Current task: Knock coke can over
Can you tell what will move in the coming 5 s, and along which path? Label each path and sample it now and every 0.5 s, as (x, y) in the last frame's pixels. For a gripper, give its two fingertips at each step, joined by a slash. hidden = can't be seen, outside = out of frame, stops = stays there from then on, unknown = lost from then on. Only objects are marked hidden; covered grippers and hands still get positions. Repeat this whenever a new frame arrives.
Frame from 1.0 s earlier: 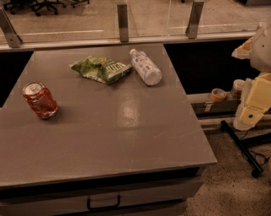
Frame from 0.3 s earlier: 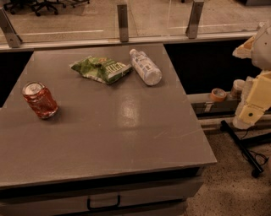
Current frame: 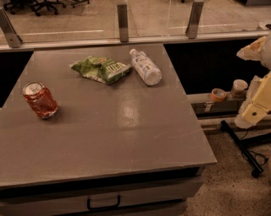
red coke can: (40, 100) (40, 100) (40, 100) (40, 100) (40, 100) (40, 100) (40, 100) (40, 100) (40, 100) (38, 100) (35, 98)
robot gripper: (241, 124)/(238, 54) (205, 125)/(209, 59) (149, 125)/(166, 67) (105, 119)/(135, 63) (90, 126)/(117, 71) (69, 132)/(95, 79) (51, 128)/(79, 78) (36, 124)/(63, 78) (25, 120)/(46, 80) (19, 112)/(32, 83) (17, 108)/(24, 84)

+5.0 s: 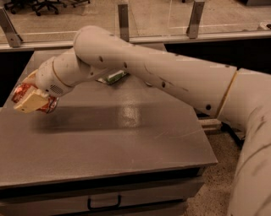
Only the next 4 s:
red coke can: (35, 98) (46, 83) (63, 86) (80, 99) (87, 102) (89, 100) stops
robot gripper: (17, 108)/(24, 84) (32, 96)/(37, 76) (55, 100)/(58, 80) (72, 113)/(75, 93) (80, 123)/(84, 89) (83, 128)/(88, 81) (84, 129)/(89, 81) (87, 125)/(93, 77) (94, 114)/(102, 67)

